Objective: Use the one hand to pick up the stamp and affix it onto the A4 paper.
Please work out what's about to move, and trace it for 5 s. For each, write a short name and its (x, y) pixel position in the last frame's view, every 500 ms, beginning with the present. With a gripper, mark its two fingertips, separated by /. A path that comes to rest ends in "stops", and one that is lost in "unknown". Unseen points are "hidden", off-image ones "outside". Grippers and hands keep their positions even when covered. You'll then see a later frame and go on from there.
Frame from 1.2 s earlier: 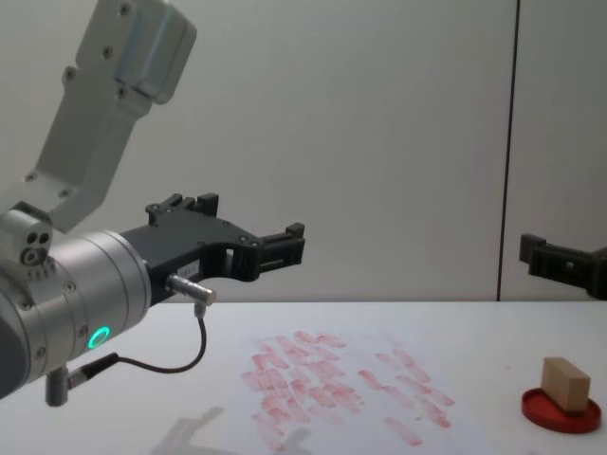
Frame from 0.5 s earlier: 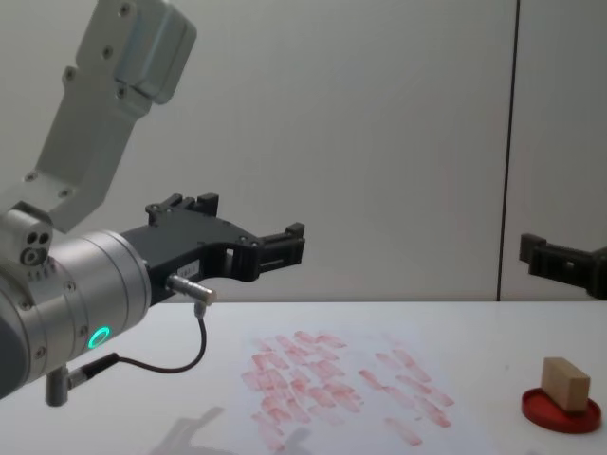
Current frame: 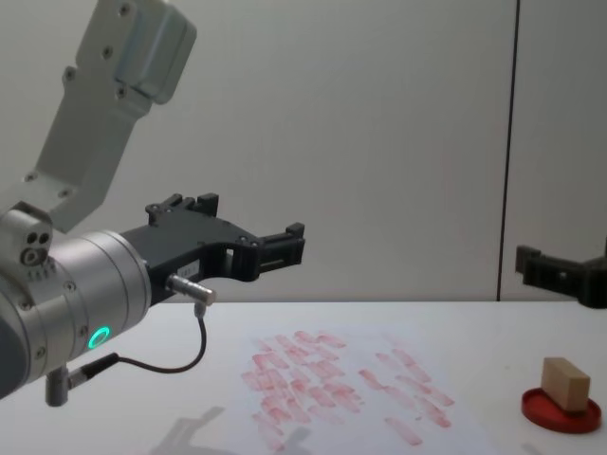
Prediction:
wooden block stamp: (565, 385) (565, 385) (565, 385) (563, 386) (561, 386) (559, 379) (554, 359) (550, 339) (488, 299) (414, 330) (379, 376)
robot's right gripper: (524, 249)/outside (507, 295)/(589, 290) (504, 329)/(586, 326) (519, 353)/(585, 351) (539, 361)/(566, 360) (553, 366)/(572, 366) (558, 375)/(576, 375) (547, 331)/(566, 331) (482, 257)/(500, 256) (397, 306)/(415, 303) (363, 372)/(380, 368)

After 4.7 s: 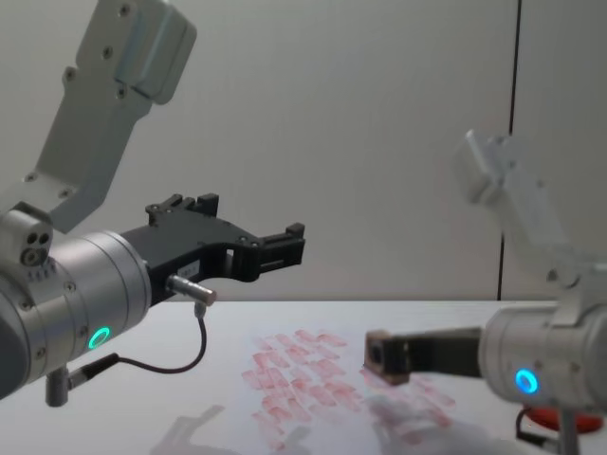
wooden block stamp: (386, 358) (375, 387) (370, 402) (394, 375) (433, 328) (472, 281) (522, 300) (565, 356) (570, 391) stops
robot's right gripper: (377, 335)/(394, 332) (361, 380)/(378, 376) (362, 398)/(378, 394) (366, 394)/(383, 390) (386, 307)/(403, 303) (452, 236)/(471, 233) (513, 292)/(533, 290) (556, 341)/(577, 340) (550, 353)/(580, 351) (510, 333)/(578, 329) (507, 267)/(590, 256)

